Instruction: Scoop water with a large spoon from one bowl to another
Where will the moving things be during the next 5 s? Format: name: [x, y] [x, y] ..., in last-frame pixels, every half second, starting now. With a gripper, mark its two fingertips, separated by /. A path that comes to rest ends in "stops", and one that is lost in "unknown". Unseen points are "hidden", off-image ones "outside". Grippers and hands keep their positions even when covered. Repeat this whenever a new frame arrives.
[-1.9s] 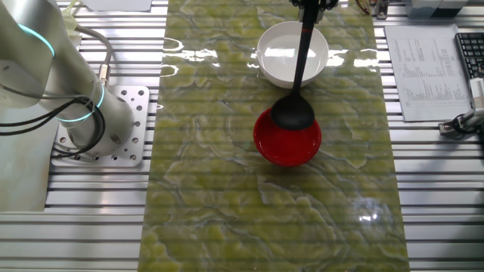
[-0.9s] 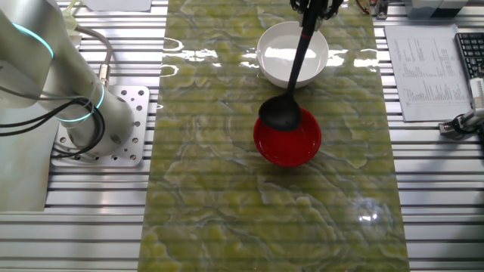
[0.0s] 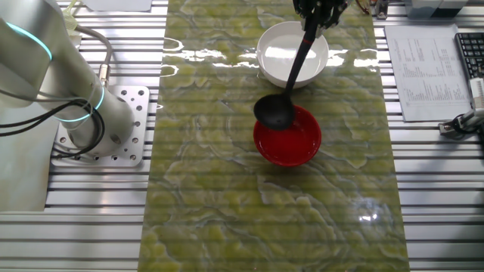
black ladle: [290, 83] [288, 82] [287, 83] [286, 82] [285, 80] [286, 81] [291, 85] [302, 93] [310, 99] [311, 103] [312, 106]
gripper: [307, 30]/[315, 35] [307, 32]/[314, 37] [306, 33]/[314, 38] [307, 33]/[314, 38] [307, 32]/[313, 38] [308, 34]/[314, 40] [314, 41]/[321, 47] [325, 49]/[333, 55] [329, 54]/[336, 60] [329, 59]/[336, 64] [328, 62]/[336, 67]

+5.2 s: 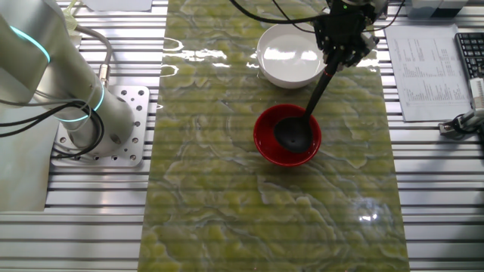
gripper: [327, 63]/[335, 68] [327, 66]/[335, 70] [327, 67]/[335, 72] [327, 68]/[335, 72] [326, 70]/[334, 74] stops

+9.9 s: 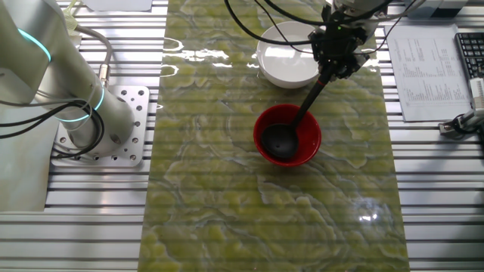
black ladle: [302, 113] [301, 113] [300, 114] [304, 114] [308, 114] [312, 114] [316, 114] stops
gripper: [323, 73]/[330, 78] [323, 72]/[330, 77] [322, 73]/[329, 78] [322, 73]/[329, 78] [322, 73]/[328, 78] [318, 70]/[332, 81] [319, 70]/[332, 80] [319, 69]/[333, 79] [323, 72]/[329, 77] [328, 70]/[328, 70] [329, 65]/[329, 65]

